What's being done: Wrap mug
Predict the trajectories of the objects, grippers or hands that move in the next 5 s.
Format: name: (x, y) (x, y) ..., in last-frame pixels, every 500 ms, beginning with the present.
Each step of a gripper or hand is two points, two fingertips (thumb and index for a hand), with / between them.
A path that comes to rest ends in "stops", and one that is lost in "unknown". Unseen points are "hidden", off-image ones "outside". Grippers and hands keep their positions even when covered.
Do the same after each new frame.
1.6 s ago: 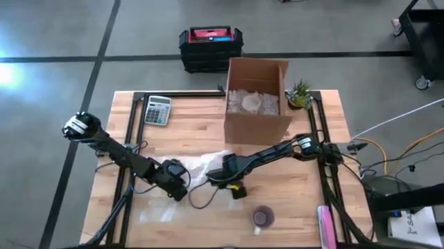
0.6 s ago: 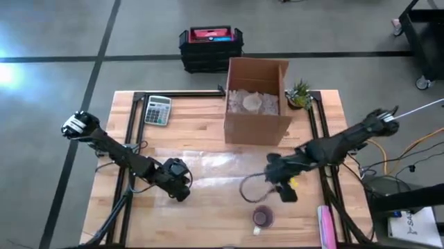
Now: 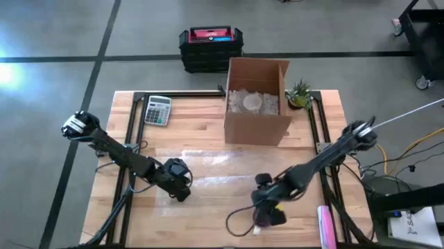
purple mug: (263, 219) (254, 210) (242, 200) (225, 186) (214, 178) stops
bubble wrap sheet: (222, 182) (222, 182) (222, 182) (222, 182) (222, 182) (222, 182) (218, 182) (210, 182) (197, 181) (194, 179) (194, 179)
left gripper: (176, 191)/(178, 185) (176, 191)/(179, 185) (177, 190)/(180, 184) (179, 187)/(181, 181) (180, 185)/(182, 179) (181, 185)/(183, 179) (185, 183)/(186, 178) (194, 180)/(194, 178) (197, 181)/(197, 179) (203, 182)/(203, 180) (206, 183)/(206, 181)
right gripper: (258, 215)/(256, 210) (248, 209)/(246, 204) (235, 199)/(234, 195) (221, 185)/(219, 181) (215, 174)/(213, 167) (253, 176)/(251, 167) (271, 182)/(270, 174) (248, 189)/(248, 186) (212, 182)/(212, 179) (207, 180)/(207, 176) (213, 176)/(212, 171)

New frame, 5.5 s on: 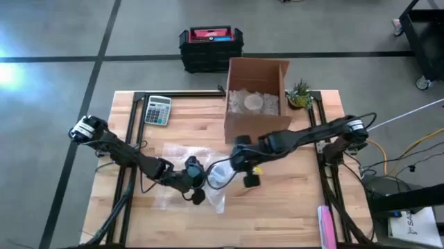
left gripper: (206, 184)/(207, 181) (206, 184)/(207, 181) (207, 184)/(207, 181) (210, 184)/(211, 181) (212, 184)/(213, 181) (209, 184)/(210, 181) (210, 186)/(211, 182) (203, 184)/(205, 178) (189, 179)/(192, 170) (177, 178)/(181, 168) (169, 178)/(174, 169)
right gripper: (232, 170)/(230, 160) (228, 166)/(228, 161) (216, 178)/(215, 174) (216, 177)/(215, 173) (214, 177)/(213, 173) (211, 180)/(210, 176) (211, 180)/(210, 177) (211, 179)/(210, 175) stops

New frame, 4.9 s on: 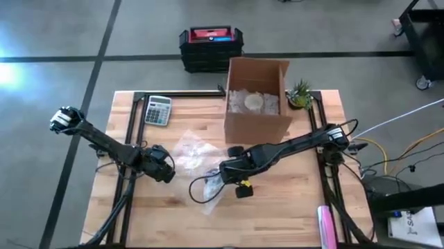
bubble wrap sheet: (197, 172) (199, 172) (202, 172) (203, 174) (210, 176) (212, 179) (214, 182) (213, 182) stops
left gripper: (169, 178)/(173, 168) (178, 176)/(179, 174) (178, 176)/(180, 174) (180, 178)/(182, 176) (200, 168)/(200, 166) (210, 176)/(210, 174) (219, 184)/(219, 181) (216, 184)/(216, 181) (212, 182)/(212, 179) (211, 183)/(211, 179) (210, 185)/(211, 178)
right gripper: (211, 176)/(210, 172) (212, 176)/(211, 172) (213, 175)/(213, 172) (212, 175)/(213, 172) (213, 175)/(214, 172) (215, 179)/(215, 176) (217, 184)/(216, 179) (209, 184)/(208, 180) stops

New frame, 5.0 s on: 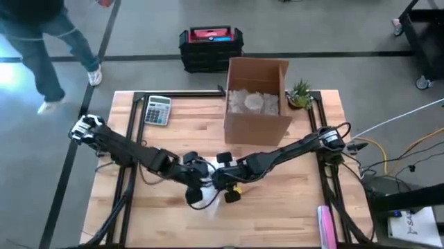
left gripper: (210, 185)/(211, 178) (196, 197)/(200, 187) (208, 188)/(209, 184) (212, 185)/(211, 182) (212, 185)/(211, 182) (212, 185)/(211, 182) (212, 185)/(211, 182) (211, 187)/(211, 184) stops
right gripper: (210, 182)/(210, 178) (211, 182)/(210, 178) (212, 181)/(211, 177) (212, 180)/(212, 175) (213, 178)/(212, 173) (213, 177)/(212, 171) (227, 179)/(226, 171) (223, 185)/(222, 179) (214, 191)/(213, 187) (210, 190)/(208, 186) (208, 190)/(206, 186)
human hand: (101, 5)/(107, 6) (72, 26)/(78, 26) (75, 53)/(80, 53) outside outside outside outside outside outside (69, 140)/(75, 138) (68, 144)/(73, 141)

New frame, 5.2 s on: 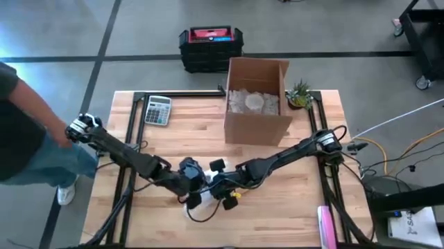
right gripper: (207, 190)/(206, 186) (208, 189)/(207, 185) (225, 174)/(223, 165) (214, 175)/(214, 172) (209, 189)/(208, 185) (209, 187)/(208, 183) (210, 182)/(209, 178) (215, 163)/(213, 158) (216, 179)/(216, 176) (210, 180)/(209, 176) (214, 182)/(213, 178)
human hand: (67, 146)/(72, 143) (65, 152)/(71, 149) (74, 147)/(79, 144) (68, 153)/(75, 150) (68, 157)/(74, 154) (70, 154)/(76, 151) (71, 152)/(76, 149) (68, 154)/(74, 152) (65, 158)/(71, 156) (68, 148)/(74, 145) (71, 150)/(76, 147)

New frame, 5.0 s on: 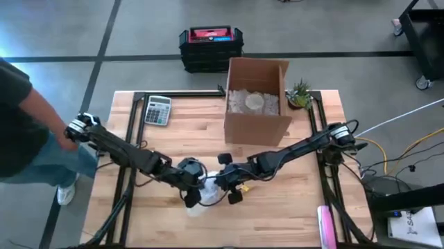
left gripper: (203, 187)/(205, 179) (206, 189)/(207, 182) (208, 190)/(209, 184) (193, 198)/(196, 191) (194, 198)/(195, 192) (204, 191)/(204, 188) (207, 191)/(206, 188) (204, 197)/(203, 194) (211, 188)/(210, 185) (210, 190)/(209, 187) (207, 199)/(206, 196)

